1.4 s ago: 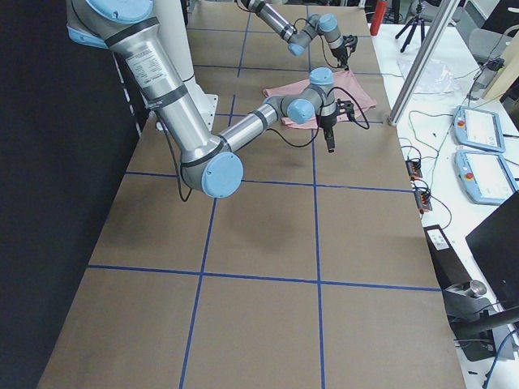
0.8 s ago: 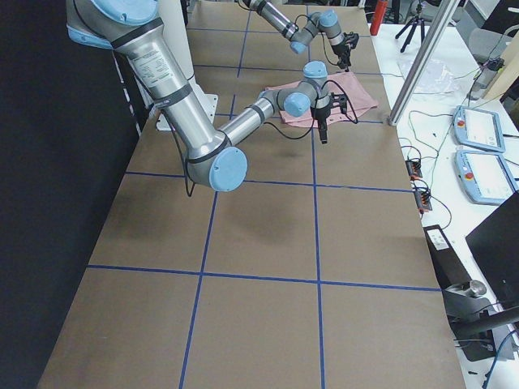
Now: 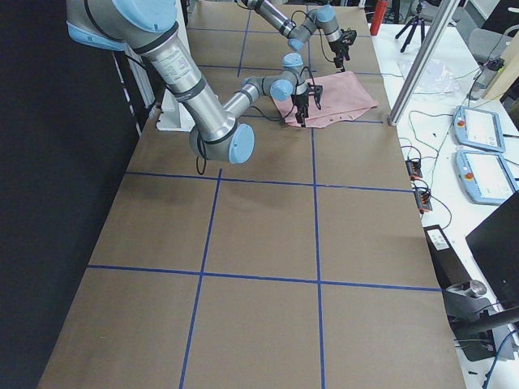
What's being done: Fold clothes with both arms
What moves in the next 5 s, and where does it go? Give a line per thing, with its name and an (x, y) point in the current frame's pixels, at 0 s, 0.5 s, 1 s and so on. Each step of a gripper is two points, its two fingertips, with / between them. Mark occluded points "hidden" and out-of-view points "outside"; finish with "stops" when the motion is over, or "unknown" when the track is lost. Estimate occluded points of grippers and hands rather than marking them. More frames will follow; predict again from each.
pink shirt: (325, 100) (325, 100) (325, 100) (325, 100) (323, 101) (312, 107) (300, 113) (294, 116) stops
robot's left gripper: (348, 62)/(344, 72) (348, 63)/(343, 73) (348, 63)/(343, 73) (347, 63)/(342, 73) (347, 62)/(342, 73) (347, 63)/(342, 73) (339, 69)/(335, 78) (310, 73)/(307, 79) (270, 76)/(268, 82) (252, 87)/(252, 91) (245, 92)/(244, 95)
robot's right gripper: (307, 118)/(304, 127) (301, 120)/(299, 127) (298, 121)/(296, 127) (296, 124)/(296, 126) (295, 123)/(295, 124) (273, 126)/(272, 126) (251, 126)/(251, 127) stops

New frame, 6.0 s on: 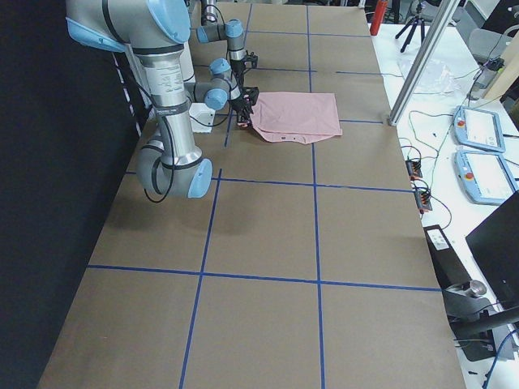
pink shirt: (294, 116) (293, 116) (292, 115) (288, 115) (277, 114) (272, 114) (277, 115) stops
robot's left gripper: (243, 94)/(242, 97) (242, 95)/(241, 98) (241, 95)/(241, 95) (236, 79)/(236, 79) (229, 59)/(229, 59) (259, 65)/(259, 65) (287, 73)/(287, 73) (320, 70)/(318, 76) (325, 58)/(320, 68) (325, 38)/(317, 47) outside/(317, 10)
robot's right gripper: (251, 125)/(251, 126) (251, 125)/(250, 126) (251, 125)/(250, 126) (245, 115)/(245, 115) (234, 104)/(234, 104) (251, 108)/(251, 109) (277, 115)/(277, 115) (316, 122)/(315, 130) (331, 123)/(330, 136) (334, 139)/(338, 154) (323, 184)/(335, 203)

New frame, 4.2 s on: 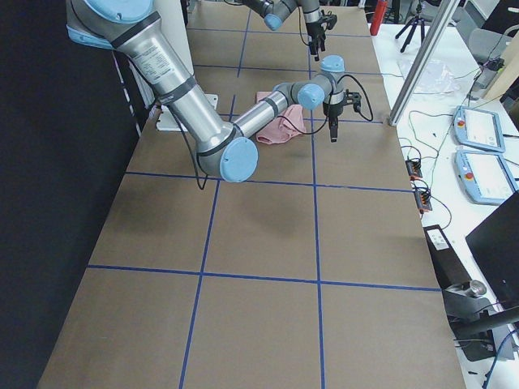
robot's left gripper: (324, 53)/(318, 62) (327, 23)/(318, 33) outside outside outside stops
robot's right gripper: (333, 128)/(334, 142) (332, 153)/(340, 170) (311, 211)/(322, 234) (278, 262)/(280, 291) (272, 253)/(272, 282) (268, 252)/(268, 281) stops

